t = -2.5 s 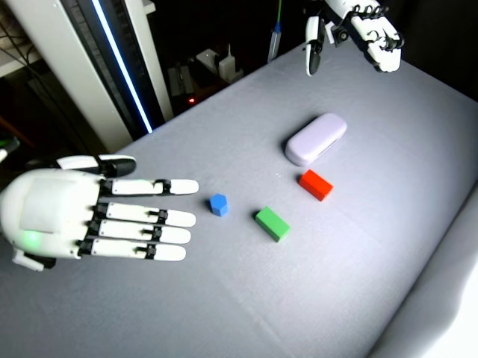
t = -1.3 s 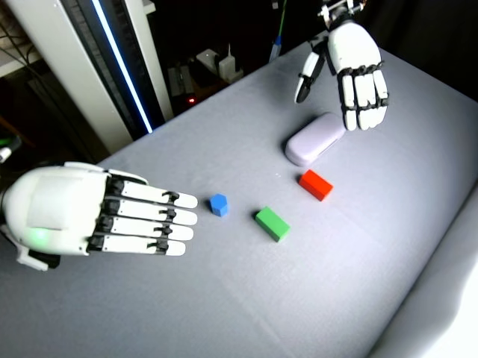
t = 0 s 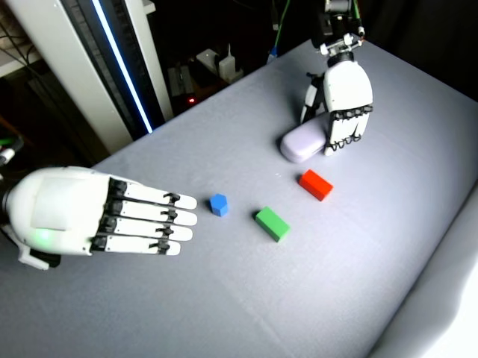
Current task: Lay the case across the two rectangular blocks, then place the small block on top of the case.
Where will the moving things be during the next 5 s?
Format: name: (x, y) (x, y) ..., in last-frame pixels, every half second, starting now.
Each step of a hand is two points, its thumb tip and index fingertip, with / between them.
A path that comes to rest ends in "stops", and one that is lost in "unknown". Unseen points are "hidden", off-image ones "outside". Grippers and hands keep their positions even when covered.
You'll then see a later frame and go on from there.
lavender glasses case: (311, 136) (310, 149) (308, 162) (295, 180) (290, 188) (292, 191) (291, 196) stops
left robot hand: (145, 189)/(196, 204) (147, 189)/(197, 203) (149, 188)/(198, 203) (150, 188)/(198, 203) (151, 189)/(198, 204) (152, 189)/(198, 204) (152, 191)/(199, 203) (152, 190)/(199, 203) (155, 189)/(201, 199) (169, 188)/(216, 188) (193, 192)/(237, 187)
right robot hand: (303, 123)/(329, 154) (302, 135)/(330, 169) (301, 147)/(332, 184) (289, 164)/(319, 203) (284, 172)/(313, 211) (285, 175)/(315, 213) (280, 177)/(316, 217) (282, 168)/(322, 207) (289, 125)/(345, 146) (292, 86)/(359, 79) (291, 74)/(353, 61)

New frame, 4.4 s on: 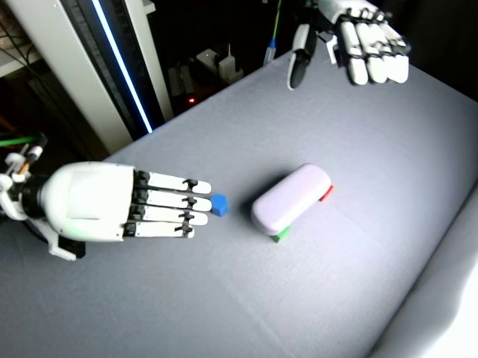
left robot hand: (164, 188)/(211, 189) (190, 190)/(237, 185) (205, 197)/(240, 194) (207, 199)/(235, 197) (209, 201)/(230, 199) (210, 201)/(228, 201) (210, 201)/(227, 201) (209, 193)/(228, 192) (215, 177)/(237, 176) (247, 172)/(270, 170) (273, 180)/(296, 178)
right robot hand: (292, 89)/(361, 84) (291, 74)/(353, 60) (290, 75)/(350, 63) (290, 75)/(350, 65) (290, 75)/(350, 66) (290, 76)/(349, 68) (288, 76)/(347, 70) (287, 77)/(345, 73) (285, 78)/(342, 75) stops

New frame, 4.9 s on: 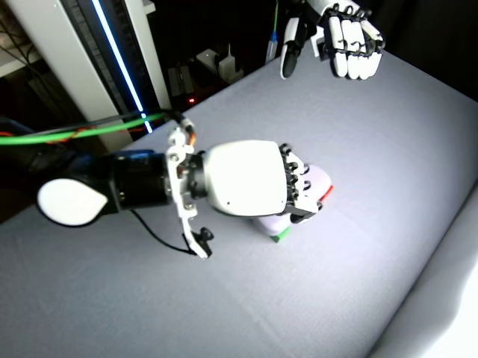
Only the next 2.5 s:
left robot hand: (273, 178)/(296, 176) (275, 196)/(295, 193) (274, 205)/(294, 202) (273, 205)/(296, 200) (280, 186)/(317, 174) (291, 159)/(346, 138)

